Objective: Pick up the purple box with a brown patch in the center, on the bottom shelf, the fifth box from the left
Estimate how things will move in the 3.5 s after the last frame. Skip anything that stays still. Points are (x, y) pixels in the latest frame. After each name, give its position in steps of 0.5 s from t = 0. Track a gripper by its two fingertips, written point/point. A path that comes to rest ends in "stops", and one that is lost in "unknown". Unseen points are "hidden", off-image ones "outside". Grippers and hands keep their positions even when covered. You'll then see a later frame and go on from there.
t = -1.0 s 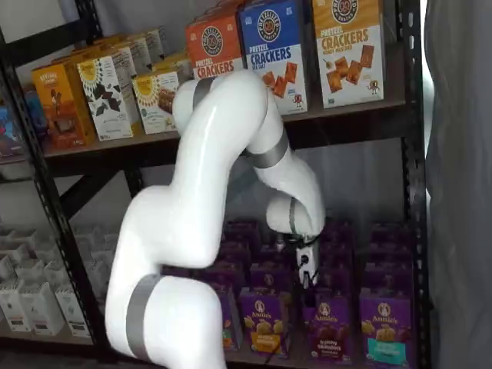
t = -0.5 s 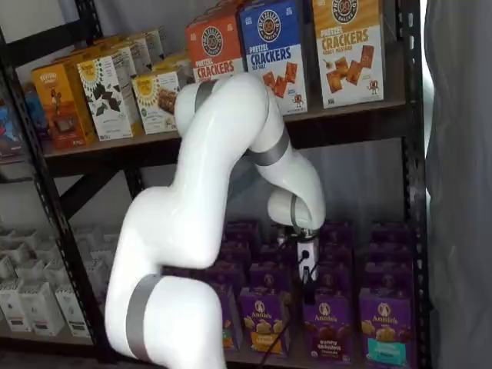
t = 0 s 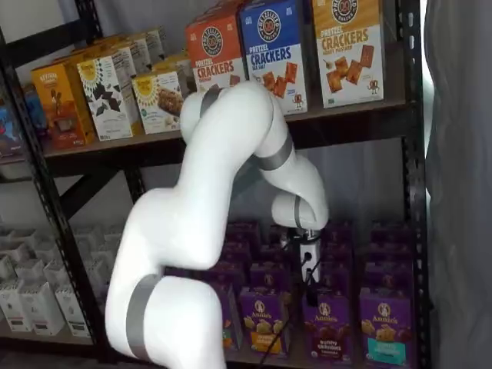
gripper: (313, 302)/(316, 279) (317, 309)/(319, 285) (317, 314)/(320, 291) (318, 315)/(320, 295) (318, 313)/(320, 297) (318, 313)/(320, 300) (319, 312)/(320, 302) (318, 313)/(319, 304)

